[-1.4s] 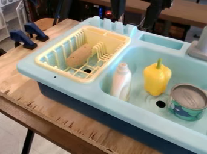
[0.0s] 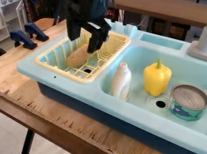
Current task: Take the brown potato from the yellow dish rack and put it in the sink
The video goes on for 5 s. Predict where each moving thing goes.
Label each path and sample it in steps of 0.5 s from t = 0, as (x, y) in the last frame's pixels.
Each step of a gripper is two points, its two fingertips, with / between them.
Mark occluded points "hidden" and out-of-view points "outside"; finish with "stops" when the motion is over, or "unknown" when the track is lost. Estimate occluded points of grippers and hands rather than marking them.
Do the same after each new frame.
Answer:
brown potato: (79, 56) (79, 56) (79, 56) (79, 56) (78, 55) (89, 31) (117, 23) (129, 33) (131, 47) (128, 66) (132, 75)
black robot gripper: (73, 40)/(91, 52) (72, 47)/(89, 60) (71, 53)/(88, 66) (70, 56)/(85, 68) (71, 56)/(82, 63) (82, 32)/(94, 38) (109, 23)/(125, 28) (121, 36)/(136, 39) (124, 51)/(139, 54) (119, 68)/(135, 72) (119, 74)/(141, 80)

